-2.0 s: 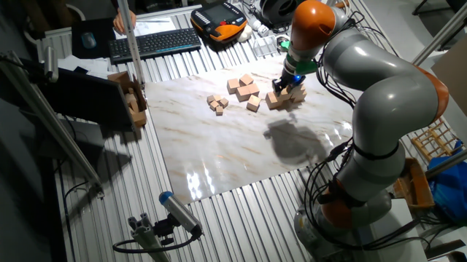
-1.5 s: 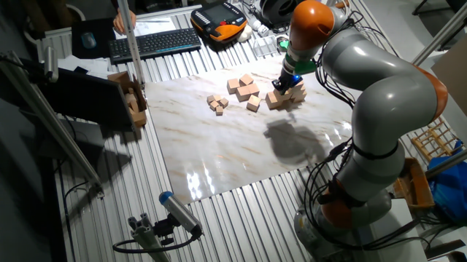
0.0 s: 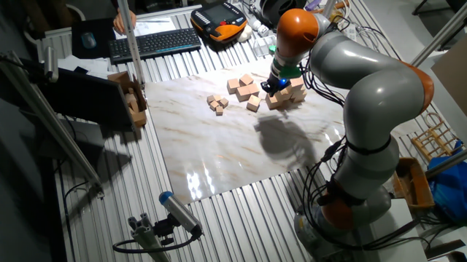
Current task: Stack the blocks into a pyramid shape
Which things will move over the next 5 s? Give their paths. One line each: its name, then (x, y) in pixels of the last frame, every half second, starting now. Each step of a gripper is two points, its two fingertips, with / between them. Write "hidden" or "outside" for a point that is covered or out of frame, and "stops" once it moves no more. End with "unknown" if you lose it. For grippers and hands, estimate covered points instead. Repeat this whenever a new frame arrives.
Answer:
gripper: (270, 95)/(270, 95) (269, 96)/(269, 96) (266, 97)/(266, 97) (263, 97)/(263, 97) (261, 97)/(261, 97) (261, 97)/(261, 97) (260, 96)/(260, 96) (260, 96)/(260, 96) (258, 96)/(258, 96) (256, 96)/(256, 96) (250, 97)/(256, 99)

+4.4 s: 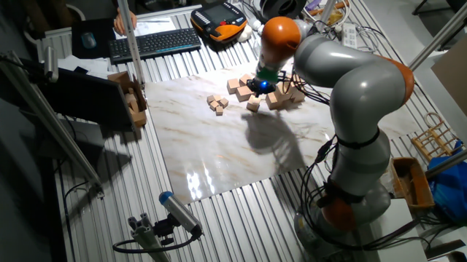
gripper: (256, 96)/(256, 96) (251, 97)/(255, 98) (246, 96)/(258, 100) (244, 95)/(262, 101) (246, 97)/(260, 102) (246, 96)/(263, 103) (246, 99)/(263, 105) stops

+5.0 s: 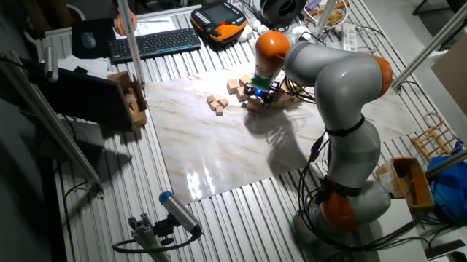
wooden cube: (253, 103) (255, 102) (256, 101) (257, 99) (259, 94) (260, 93) (262, 91) stops
gripper: (249, 100)/(262, 105) (250, 101)/(259, 105) (251, 101)/(260, 105) (252, 96)/(261, 101) (254, 90)/(262, 97) (256, 89)/(263, 96) (259, 87)/(264, 94) (259, 86)/(264, 94) (259, 86)/(264, 94) (260, 85)/(264, 93) (260, 82)/(264, 90)

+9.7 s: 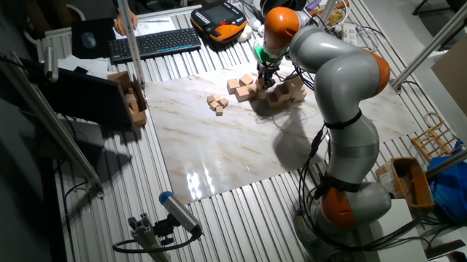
gripper: (259, 80)/(263, 88) (258, 81)/(261, 89) (256, 83)/(259, 91) (255, 84)/(258, 93) stops

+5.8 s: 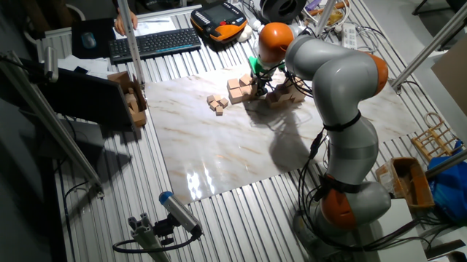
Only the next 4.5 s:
gripper: (253, 86)/(256, 95) (252, 86)/(256, 95) (252, 86)/(255, 95) (252, 84)/(256, 96) (252, 82)/(257, 94) (250, 81)/(256, 93) (246, 86)/(249, 92) (244, 91)/(244, 91) (241, 92)/(241, 92) (238, 94)/(238, 94)

